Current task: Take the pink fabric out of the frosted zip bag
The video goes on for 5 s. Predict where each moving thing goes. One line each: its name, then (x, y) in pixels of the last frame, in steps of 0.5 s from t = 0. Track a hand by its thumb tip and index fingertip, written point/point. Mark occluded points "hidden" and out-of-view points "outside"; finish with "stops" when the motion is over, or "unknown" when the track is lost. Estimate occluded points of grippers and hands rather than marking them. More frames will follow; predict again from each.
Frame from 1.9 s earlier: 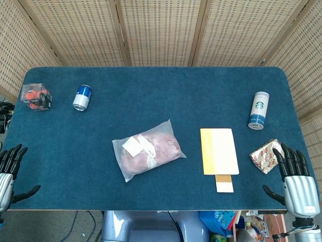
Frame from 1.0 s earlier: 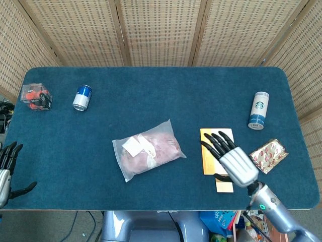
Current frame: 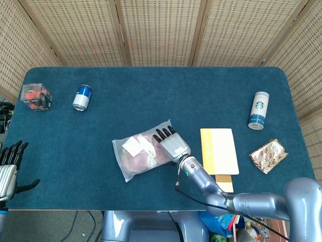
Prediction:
frosted zip bag: (148, 150) (148, 150) (147, 151) (146, 151) (142, 144) (134, 137) (131, 133) (132, 133) (133, 134) (135, 135) (139, 140)
pink fabric: (149, 152) (148, 152) (147, 152) (145, 153) (141, 146) (133, 139) (131, 136) (132, 136) (133, 137) (135, 137) (139, 142)
left robot hand: (40, 180)/(28, 143) (40, 179)/(28, 142) (40, 178)/(28, 142) (40, 177)/(28, 140) (48, 165)/(38, 128) (73, 144)/(71, 109) (97, 137)/(100, 113) (103, 141)/(110, 114) (109, 142)/(117, 118) (114, 143)/(121, 123) (118, 145)/(124, 128)
right robot hand: (167, 159)/(153, 136) (162, 158)/(148, 135) (159, 157)/(145, 135) (158, 156)/(149, 141) (156, 152)/(150, 135) (150, 147)/(145, 129) (147, 144)/(142, 127) (147, 144)/(143, 126) (147, 144)/(142, 126) (149, 145)/(144, 128) (152, 150)/(147, 133)

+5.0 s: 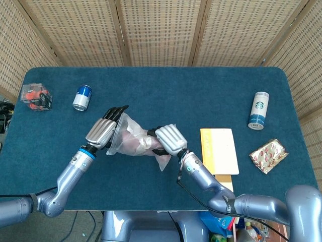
frosted zip bag: (139, 140) (139, 143) (147, 140) (153, 139) (155, 140) (156, 140) (156, 140) (156, 140) (157, 137) (180, 127) (193, 122)
pink fabric: (139, 142) (139, 143) (146, 140) (151, 138) (153, 139) (154, 139) (154, 139) (153, 140) (152, 134) (127, 114) (90, 111)
left robot hand: (118, 145)/(124, 128) (121, 145)/(126, 129) (131, 141)/(137, 124) (138, 139)/(144, 122) (141, 140)/(147, 123) (142, 141)/(148, 124) (143, 142)/(148, 125) (142, 143)/(147, 125) (140, 133)/(145, 119) (113, 111)/(115, 98) (79, 104)/(81, 93)
right robot hand: (152, 150)/(147, 133) (181, 158)/(168, 125) (186, 156)/(190, 143) (182, 160)/(194, 157) (163, 169)/(174, 162) (154, 163)/(164, 158) (155, 160)/(163, 155) (159, 158)/(163, 154) (165, 154)/(169, 150) (193, 141)/(197, 137) (206, 137)/(210, 132)

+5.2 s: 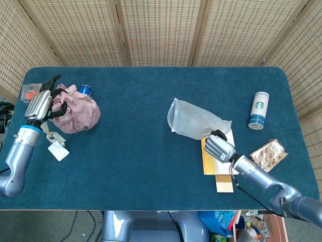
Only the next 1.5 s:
frosted zip bag: (196, 121) (181, 126) (179, 139) (179, 139)
pink fabric: (74, 111) (75, 124) (71, 126) (71, 126)
left robot hand: (66, 103)/(67, 93) (59, 124)/(48, 84) (43, 147)/(28, 107) (39, 170)/(23, 133)
right robot hand: (209, 136)/(213, 132) (213, 143)/(207, 129) (237, 162)/(230, 133) (248, 175)/(249, 141)

